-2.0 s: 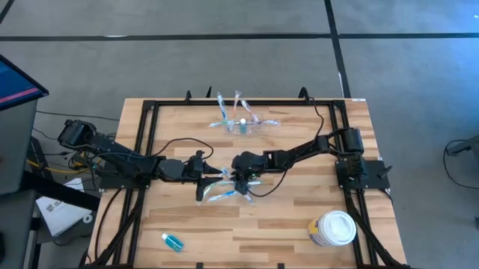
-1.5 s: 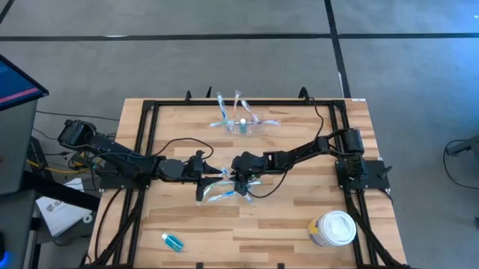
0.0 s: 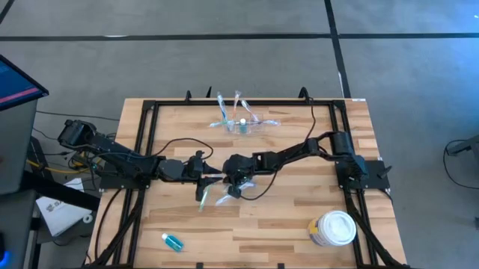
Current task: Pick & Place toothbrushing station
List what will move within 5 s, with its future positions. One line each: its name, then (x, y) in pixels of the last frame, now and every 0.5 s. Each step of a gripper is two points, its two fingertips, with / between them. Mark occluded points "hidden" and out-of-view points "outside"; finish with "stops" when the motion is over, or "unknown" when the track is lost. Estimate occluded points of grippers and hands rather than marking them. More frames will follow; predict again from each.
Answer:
blue wrapped toothbrush: (234, 185) (235, 188) (243, 176) (244, 160) (246, 147) (247, 143) (248, 139) (250, 134) (254, 122) (259, 110) (263, 101)
robot's right gripper: (224, 182)/(224, 182) (224, 189)/(224, 189) (231, 176)/(231, 176) (235, 157)/(235, 157) (233, 142)/(233, 142) (233, 134)/(233, 134) (234, 136)/(234, 136) (242, 129)/(242, 129) (248, 111)/(248, 111) (255, 97)/(255, 97) (257, 93)/(257, 93)

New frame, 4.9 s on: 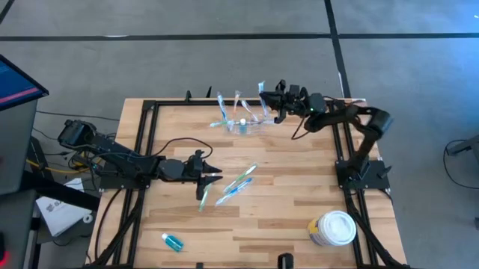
blue wrapped toothbrush: (263, 101) (261, 99) (259, 98) (256, 100) (254, 102) (252, 104) (253, 104) (253, 105) (252, 106) (250, 107) (248, 108)
robot's right gripper: (260, 93)/(260, 93) (255, 90)/(255, 90) (254, 91)/(254, 91) (249, 94)/(249, 94) (248, 96)/(248, 96) stops

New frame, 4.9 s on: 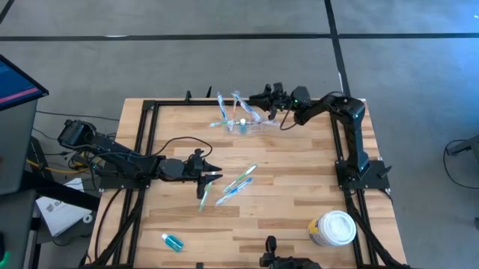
robot's right gripper: (250, 99)/(250, 97) (243, 97)/(243, 96) (235, 97)/(235, 95) stops

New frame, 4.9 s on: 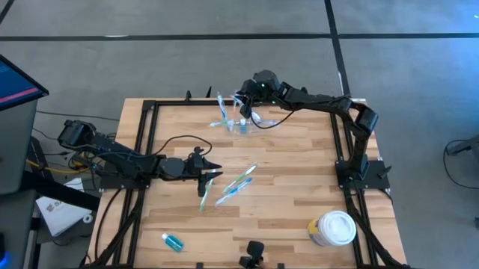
blue wrapped toothbrush: (248, 110) (248, 109) (248, 110) (248, 112) (248, 113) (248, 112) (250, 110) (253, 109) (256, 113) stops
robot's right gripper: (235, 97)/(236, 95) (236, 91)/(237, 89) (232, 95)/(233, 92) (231, 100)/(232, 97) (231, 100)/(232, 98) (234, 99)/(234, 99) (237, 97)/(237, 97) (246, 99)/(246, 99) (251, 102)/(251, 102) (256, 107)/(256, 107) (258, 110)/(258, 110)

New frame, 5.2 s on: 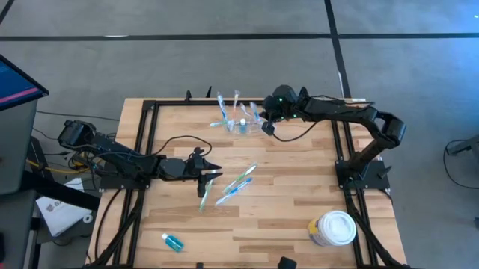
robot's right gripper: (259, 114)/(259, 114) (260, 114)/(260, 114) (258, 112)/(258, 112) (249, 137)/(249, 134) (252, 160)/(251, 157) (248, 182)/(247, 180) (239, 193)/(238, 191) (234, 192)/(233, 190) (235, 186)/(234, 183) (236, 184)/(235, 178) (238, 181)/(237, 175)

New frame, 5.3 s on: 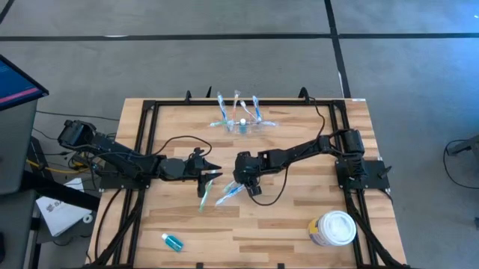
green wrapped toothbrush: (240, 178) (240, 179) (241, 178) (241, 177) (237, 176) (240, 171) (239, 183) (235, 184) stops
robot's right gripper: (240, 182)/(239, 176) (242, 182)/(240, 176) (241, 178)/(241, 177) (241, 178)/(241, 178) (236, 174)/(236, 174) (238, 172)/(238, 172) (240, 166)/(240, 166) (248, 175)/(248, 175) (245, 179)/(245, 179) (235, 190)/(233, 185) (234, 195)/(232, 189)

